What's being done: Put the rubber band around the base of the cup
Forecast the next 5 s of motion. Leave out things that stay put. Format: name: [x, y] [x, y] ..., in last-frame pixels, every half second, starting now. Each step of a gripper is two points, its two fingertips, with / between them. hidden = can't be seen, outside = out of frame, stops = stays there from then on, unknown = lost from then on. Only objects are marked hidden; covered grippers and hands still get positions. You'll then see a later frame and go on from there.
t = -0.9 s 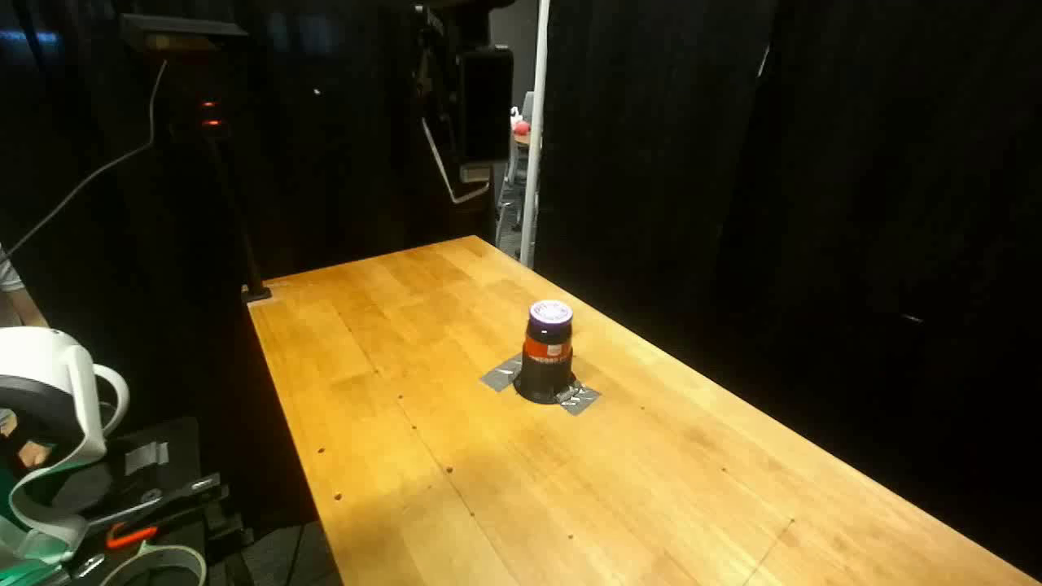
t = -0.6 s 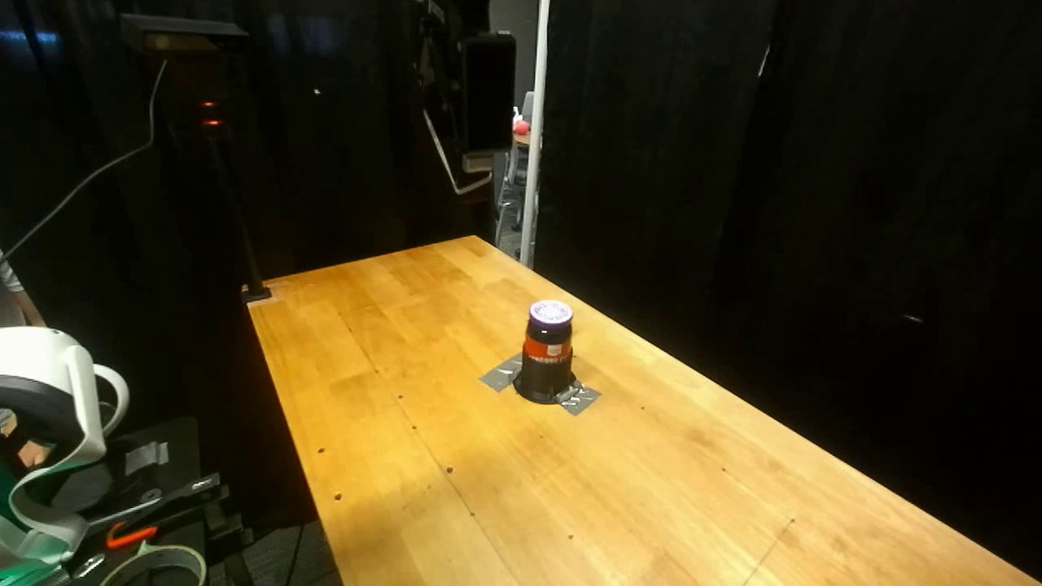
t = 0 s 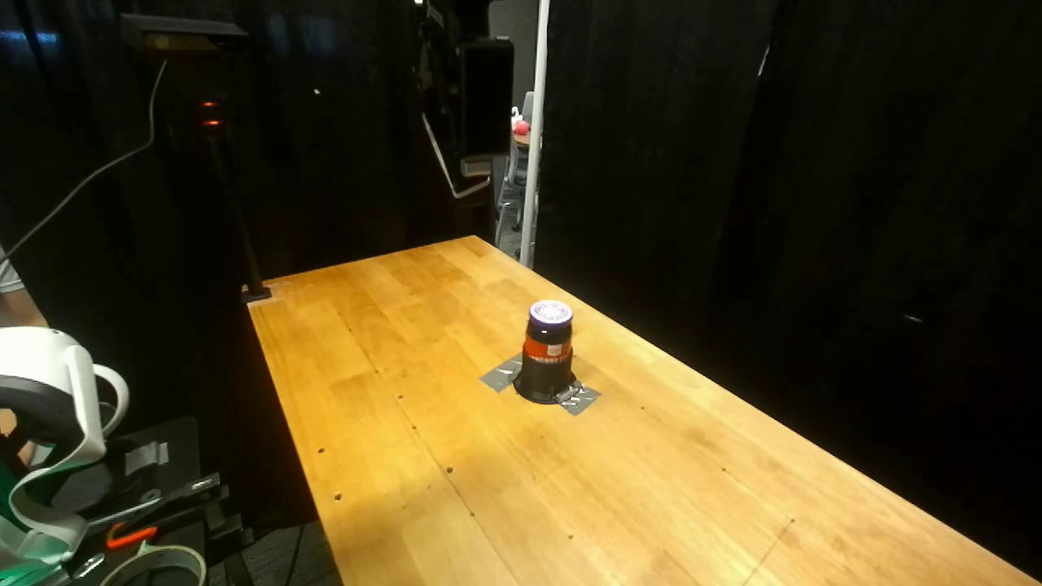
rubber band: [454, 160] [490, 148] [560, 174] [581, 219] [580, 253] [580, 289] [575, 310] [567, 319] [560, 318] [547, 325] [542, 329]
gripper: [473, 205]/[443, 149] [511, 178]/[469, 154] [589, 199]/[536, 185] [607, 242]/[560, 225] [605, 274]/[562, 253] [597, 314]/[557, 290] [594, 333]/[555, 308] [584, 342]/[547, 315] [578, 341]/[541, 312] [561, 345]/[526, 315] [549, 360]/[515, 329]

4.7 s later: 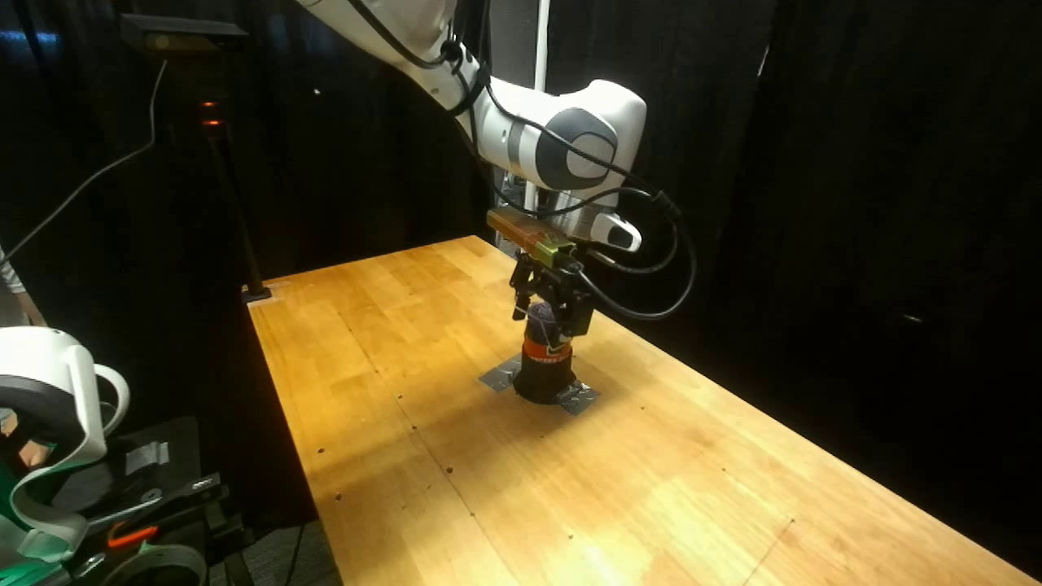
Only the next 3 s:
gripper: [554, 352]/[520, 321] [550, 362]/[517, 330] [549, 364]/[517, 332] [544, 358]/[520, 334] [532, 354]/[527, 348] [556, 352]/[553, 349] [555, 351]/[553, 349]

